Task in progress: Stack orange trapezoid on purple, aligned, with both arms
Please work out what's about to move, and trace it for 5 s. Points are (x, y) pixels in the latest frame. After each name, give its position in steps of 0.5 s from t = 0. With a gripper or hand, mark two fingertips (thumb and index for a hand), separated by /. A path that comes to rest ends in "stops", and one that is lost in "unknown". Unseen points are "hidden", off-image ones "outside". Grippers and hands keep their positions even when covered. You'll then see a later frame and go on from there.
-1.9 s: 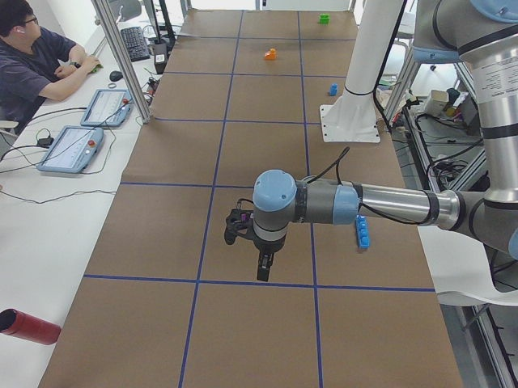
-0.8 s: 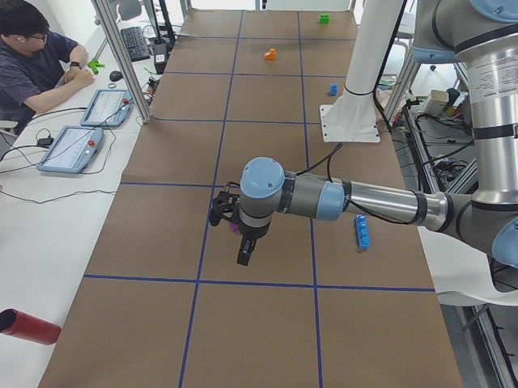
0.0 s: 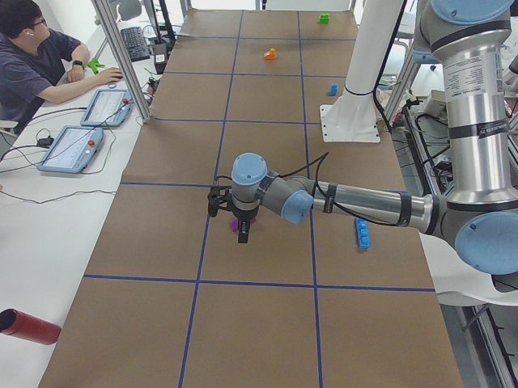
purple trapezoid block: (242, 222) (242, 222) (242, 222) (242, 222) (241, 222) (239, 201) (243, 175) (249, 148) (256, 121) stops
human hand on the right: (79, 77)/(71, 82) (79, 77)/(71, 82) (79, 77)/(71, 82) (79, 77)/(71, 82) (79, 77)/(71, 82) (79, 77)/(71, 82) (79, 77)/(71, 82) (79, 77)/(71, 82) (79, 77)/(71, 82) (105, 55)/(105, 56) (130, 34)/(138, 31)
robot's left gripper: (242, 239)/(244, 214) (253, 232)/(249, 211) (249, 227)/(245, 207) (246, 228)/(243, 209) (248, 227)/(245, 213) (245, 208)/(244, 201) (248, 160)/(249, 154) (259, 128)/(260, 123) (259, 123)/(260, 118) stops

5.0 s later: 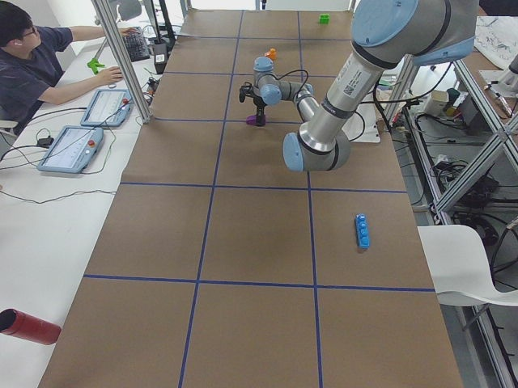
orange trapezoid block: (270, 54) (270, 54) (270, 54) (270, 54) (270, 54) (270, 54) (270, 55) (269, 56) (265, 59) (262, 63) (259, 65)
human hand on the left: (114, 71)/(122, 74) (114, 71)/(123, 74) (114, 71)/(123, 74) (113, 70)/(122, 73) (112, 70)/(122, 72) (87, 59)/(91, 57) (57, 46)/(55, 41) (39, 37)/(32, 29) (38, 36)/(31, 28) stops
human hand on the right: (129, 34)/(138, 31) (130, 34)/(139, 31) (131, 35)/(140, 31) (115, 50)/(118, 51) (94, 70)/(90, 76) stops
robot's left gripper: (259, 125)/(261, 117) (256, 121)/(259, 109) (251, 125)/(259, 113) (233, 157)/(246, 142) (230, 168)/(243, 151) (230, 168)/(244, 151) (231, 168)/(244, 151) stops
robot's right gripper: (264, 11)/(263, 5) (263, 12)/(262, 5) (263, 21)/(263, 14) (265, 37)/(265, 30) (268, 47)/(268, 41) (270, 54)/(270, 47) (272, 57)/(272, 51) (273, 59)/(272, 54) (270, 58)/(270, 56) (265, 64)/(264, 62) (259, 71)/(258, 68)

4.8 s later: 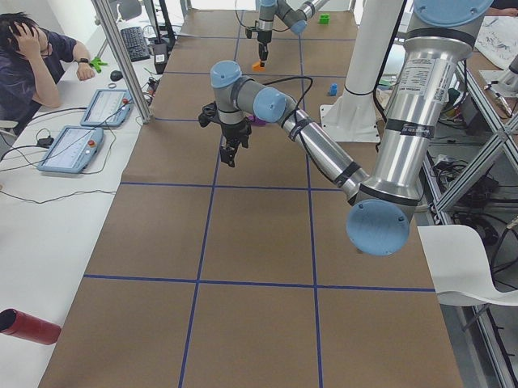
robot's right gripper: (262, 68)/(261, 66) (258, 79)/(257, 76) (260, 98)/(260, 95) (260, 112)/(261, 108) (262, 112)/(262, 107) (262, 112)/(262, 108) stops

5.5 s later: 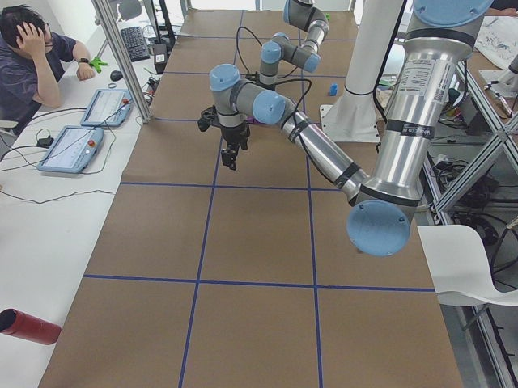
human hand on the left: (42, 33)/(32, 23) (46, 36)/(35, 28) (49, 38)/(38, 33) (51, 41)/(39, 38) (49, 42)/(35, 43) (47, 44)/(33, 47) stops
robot's left gripper: (233, 169)/(245, 151) (234, 170)/(245, 152) (239, 185)/(249, 166) (239, 211)/(247, 190) (238, 242)/(248, 218) (254, 272)/(264, 244) (254, 280)/(263, 251) (254, 279)/(262, 250) (252, 276)/(260, 246) stops
robot's right gripper: (264, 117)/(264, 109) (260, 115)/(261, 103) (245, 97)/(247, 86) (239, 68)/(238, 59) (241, 33)/(237, 25) (248, 11)/(245, 4) (259, 7)/outside (263, 3)/outside stops

